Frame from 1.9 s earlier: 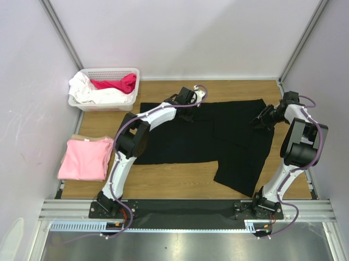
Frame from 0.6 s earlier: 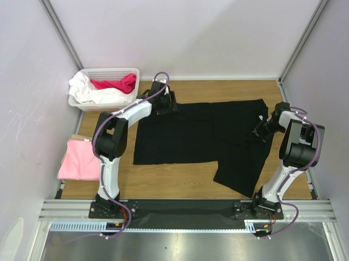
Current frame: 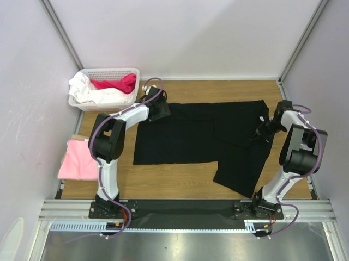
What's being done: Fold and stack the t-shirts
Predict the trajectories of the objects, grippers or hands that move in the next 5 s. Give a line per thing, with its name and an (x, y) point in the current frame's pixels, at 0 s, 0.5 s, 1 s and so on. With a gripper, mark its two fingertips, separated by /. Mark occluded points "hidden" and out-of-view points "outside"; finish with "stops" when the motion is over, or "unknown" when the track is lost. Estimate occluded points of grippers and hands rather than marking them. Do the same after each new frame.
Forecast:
robot's left gripper: (158, 118)/(168, 114) (153, 119)/(163, 115) (154, 109)/(165, 105) (160, 107)/(167, 103) (158, 110)/(162, 106) (157, 106)/(160, 102) (156, 101)/(161, 97) (147, 89)/(157, 86) (130, 156)/(140, 147) (134, 159)/(140, 151) (137, 156)/(141, 151)
robot's right gripper: (251, 139)/(251, 139) (256, 142)/(256, 143) (256, 107)/(263, 114) (249, 111)/(253, 116) (251, 108)/(255, 111) (252, 99)/(256, 103) (254, 84)/(259, 89) (272, 95)/(280, 105) (260, 136)/(269, 151) (263, 148)/(273, 164) (268, 152)/(277, 169)

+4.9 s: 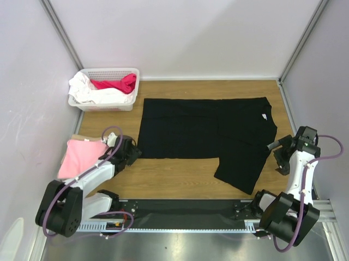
black t-shirt: (213, 136) (213, 136) (213, 136) (213, 136) (213, 136) (213, 136) (211, 133) (208, 125) (208, 120) stops
robot's left gripper: (136, 157)/(141, 152) (138, 155)/(138, 155) (137, 157)/(137, 157) (136, 156)/(136, 156) (135, 155)/(135, 155) (135, 156)/(135, 156) (131, 149)/(131, 149) (132, 138)/(132, 138) (137, 126)/(137, 126) (138, 116)/(138, 116) (140, 116)/(140, 116)
robot's right gripper: (267, 151)/(276, 168) (269, 155)/(277, 172) (255, 165)/(263, 180) (251, 169)/(258, 183) (250, 173)/(255, 182) (250, 177)/(250, 177) (257, 154)/(257, 154) (262, 133)/(262, 133) (263, 120)/(263, 120) (259, 109)/(259, 109) (256, 110)/(256, 110)

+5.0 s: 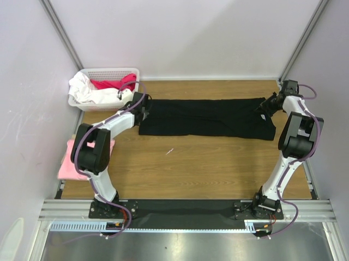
robot's left gripper: (140, 116)/(140, 116) (139, 118)/(139, 118) (140, 120)/(140, 120) (139, 113)/(143, 110) (138, 114)/(150, 108) (141, 133)/(152, 126) (140, 135)/(150, 128) (141, 136)/(149, 131) (143, 136)/(149, 132) (144, 131)/(144, 131) (141, 132)/(144, 131)
robot's right gripper: (256, 110)/(256, 110) (256, 109)/(256, 109) (256, 107)/(256, 107) (254, 100)/(257, 105) (255, 99)/(261, 108) (271, 127)/(276, 137) (269, 131)/(273, 138) (271, 135)/(271, 135) (272, 134)/(272, 134) stops

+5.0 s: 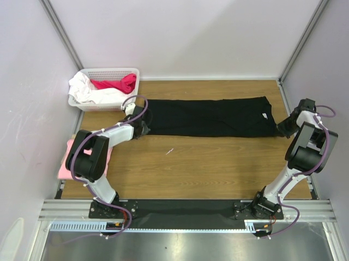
robot's left gripper: (141, 132)/(144, 131) (138, 114)/(149, 109) (146, 118)/(156, 114) (142, 117)/(150, 114) (144, 114)/(146, 114) (143, 110)/(143, 110) (139, 114)/(145, 112) (141, 115)/(144, 113) (142, 115)/(146, 114) stops
robot's right gripper: (275, 134)/(275, 134) (278, 116)/(285, 125) (256, 110)/(263, 118) (256, 110)/(263, 118) (257, 109)/(263, 117) (256, 109)/(262, 117) (257, 119)/(263, 127) (256, 129)/(261, 135) stops

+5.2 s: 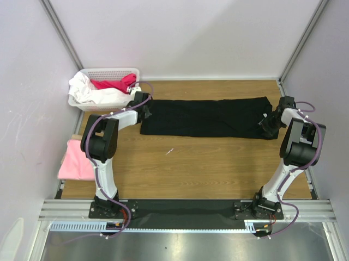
robot's left gripper: (144, 114)/(144, 114) (143, 111)/(143, 111) (139, 111)/(144, 109) (146, 107)/(158, 103) (158, 107)/(172, 106) (158, 119)/(172, 116) stops
robot's right gripper: (257, 129)/(261, 134) (257, 129)/(261, 134) (256, 127)/(260, 133) (252, 108)/(258, 119) (243, 112)/(249, 123) (242, 113)/(248, 123) (246, 114)/(252, 124) (246, 117)/(252, 127) (246, 121)/(249, 126) (247, 122)/(247, 122) (245, 109)/(245, 109)

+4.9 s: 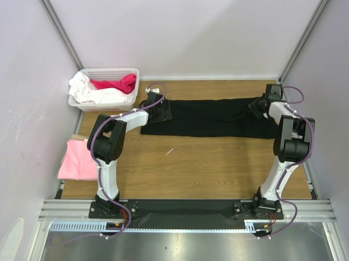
black t-shirt: (210, 118) (210, 118) (210, 117) (210, 117) (210, 117) (210, 117) (210, 117) (210, 118) (208, 121) (199, 131) (200, 137)
robot's left gripper: (157, 120)/(171, 117) (157, 120)/(171, 117) (157, 120)/(171, 117) (156, 113)/(170, 113) (185, 86)/(199, 88) (214, 97)/(225, 93) (216, 103)/(225, 99) (182, 110)/(192, 105) (175, 126)/(187, 121) (177, 146)/(191, 145) (192, 157)/(205, 161)
robot's right gripper: (247, 110)/(247, 110) (240, 104)/(240, 104) (235, 90)/(242, 97) (238, 106)/(247, 115) (253, 113)/(259, 121) (255, 117)/(258, 121) (256, 117)/(258, 120) (256, 116)/(258, 120) (252, 106)/(254, 109) (232, 96)/(236, 100) (208, 88)/(212, 91)

